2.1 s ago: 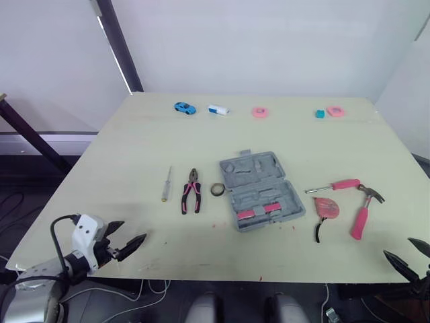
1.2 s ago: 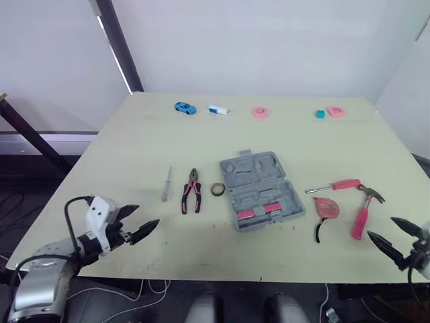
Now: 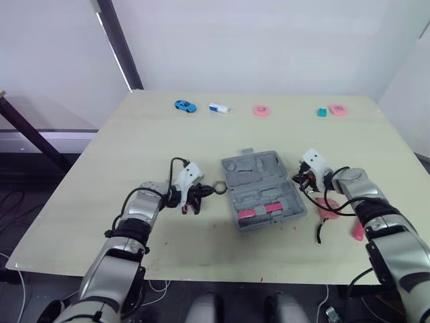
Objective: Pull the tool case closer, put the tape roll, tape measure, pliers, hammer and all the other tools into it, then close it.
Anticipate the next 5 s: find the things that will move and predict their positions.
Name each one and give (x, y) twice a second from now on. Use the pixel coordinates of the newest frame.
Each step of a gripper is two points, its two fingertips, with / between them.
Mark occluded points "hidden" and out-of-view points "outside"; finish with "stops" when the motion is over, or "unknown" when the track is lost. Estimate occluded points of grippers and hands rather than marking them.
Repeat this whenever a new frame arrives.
grey tool case: (262, 191) (264, 189) (263, 188) (260, 188) (259, 189) (259, 192) (259, 196) (263, 214) (262, 237) (261, 243) (262, 249)
left gripper: (214, 188)/(216, 190) (217, 186)/(218, 188) (216, 187)/(218, 189) (216, 192)/(217, 194) (224, 193)/(225, 195) (226, 194)/(226, 196) (228, 196)/(228, 198) (230, 210)/(230, 212) (228, 229)/(228, 231) (226, 234)/(226, 236) (226, 242)/(226, 244)
right gripper: (292, 178)/(294, 176) (288, 179)/(289, 178) (287, 179)/(289, 178) (286, 179)/(287, 178) (286, 181)/(287, 179) (285, 186)/(286, 184) (285, 190)/(285, 189) (290, 209)/(290, 207) (292, 234)/(292, 232) (292, 240)/(292, 238) (294, 245)/(294, 243)

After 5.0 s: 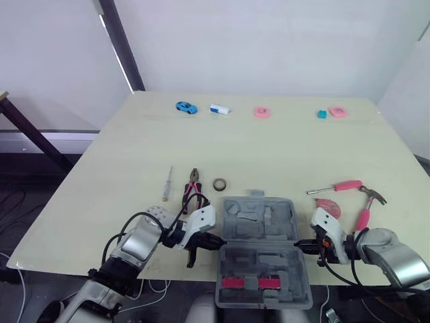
left gripper: (226, 242)/(226, 244) (227, 240)/(227, 242) (223, 238)/(223, 240) (197, 234)/(197, 236) (136, 230)/(143, 234) (111, 228)/(131, 239) (138, 207)/(154, 226) (180, 183)/(182, 203) (197, 178)/(188, 187) (212, 183)/(200, 192) (222, 189)/(212, 193)
right gripper: (294, 245)/(294, 243) (294, 245)/(294, 243) (298, 244)/(298, 242) (328, 243)/(328, 241) (384, 254)/(392, 249) (397, 256)/(417, 243) (370, 246)/(385, 226) (339, 231)/(348, 205) (327, 221)/(333, 193) (322, 218)/(328, 190) (321, 219)/(327, 190)

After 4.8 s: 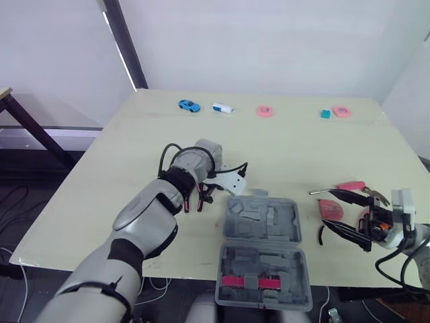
black tape roll: hidden hidden hidden (239, 192) (238, 201) stops
left gripper: (222, 188)/(209, 193) (221, 190)/(216, 192) (231, 192)/(226, 195) (240, 193)/(236, 197) (241, 203)/(237, 209) (240, 208)/(236, 214) (238, 208)/(234, 214) (237, 207)/(233, 213) (238, 207)/(233, 214) (239, 207)/(233, 215) (241, 200)/(237, 207)
right gripper: (321, 219)/(327, 190) (320, 218)/(327, 190) (319, 223)/(325, 193) (317, 227)/(323, 195) (319, 230)/(325, 199) stops

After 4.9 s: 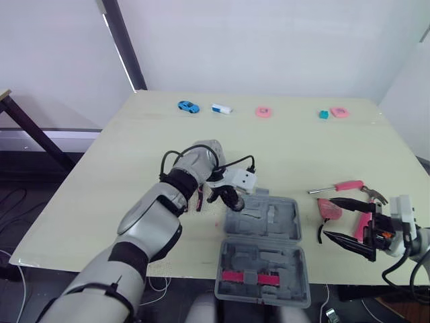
left gripper: (239, 203)/(234, 209) (253, 190)/(252, 196) (252, 192)/(253, 198) (248, 196)/(249, 202) (245, 201)/(245, 207) (213, 198)/(214, 203) (181, 194)/(183, 199) (162, 203)/(170, 215) (144, 211)/(157, 232) (180, 199)/(187, 229) (212, 191)/(213, 227)
right gripper: (322, 231)/(328, 199) (321, 229)/(328, 199) (318, 225)/(326, 195) (315, 225)/(324, 195) (312, 225)/(322, 195) (333, 223)/(347, 200) (353, 221)/(372, 204) (363, 233)/(384, 216) (373, 245)/(395, 229) (342, 237)/(353, 230) (316, 232)/(320, 230)

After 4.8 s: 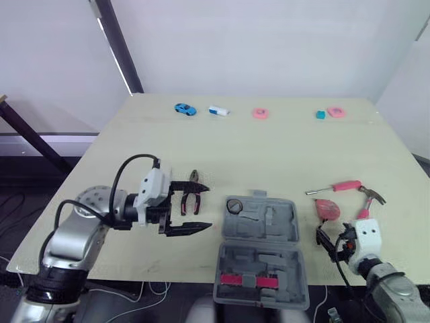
pink tape measure: (329, 209) (326, 216) (323, 223) (320, 230) (317, 249) (316, 252) (316, 252) (316, 252) (317, 252) (318, 251) (319, 241)
left gripper: (210, 189)/(212, 224) (215, 193)/(215, 231) (220, 197)/(218, 237) (224, 201)/(221, 244) (223, 208)/(216, 252) (220, 212)/(210, 257) (219, 213)/(208, 259) (221, 216)/(211, 263) (220, 216)/(210, 263) (220, 215)/(210, 263) (220, 211)/(212, 257)
right gripper: (316, 229)/(320, 228) (316, 235)/(320, 234) (316, 240)/(319, 239) (315, 245)/(318, 244) (312, 285)/(324, 273) (325, 291)/(337, 271) (326, 267)/(326, 234) (315, 264)/(310, 231) (315, 264)/(310, 233) (315, 265)/(310, 236) (314, 255)/(310, 228)

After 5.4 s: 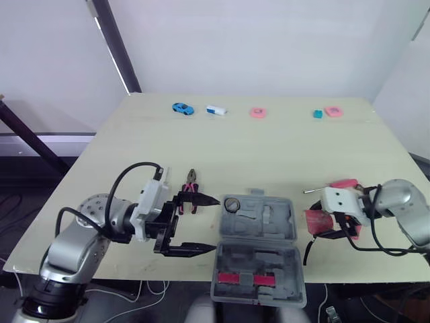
pink tape measure: (318, 222) (290, 218) (280, 210) (279, 210) (278, 209) (278, 208) (278, 208) (277, 209) stops
left gripper: (221, 203)/(217, 248) (207, 202)/(210, 242) (204, 200)/(209, 239) (205, 199)/(210, 238) (206, 200)/(211, 239) (206, 199)/(211, 238) (206, 197)/(210, 236) (206, 195)/(211, 234) (201, 195)/(209, 229) (189, 196)/(202, 224) (140, 203)/(163, 217)
right gripper: (314, 236)/(309, 210) (287, 231)/(284, 207) (277, 222)/(275, 200) (276, 220)/(274, 198) (276, 209)/(277, 188) (273, 203)/(276, 189) (271, 205)/(274, 196) (270, 208)/(274, 200) (273, 209)/(276, 201) (283, 210)/(289, 202) (343, 224)/(356, 216)

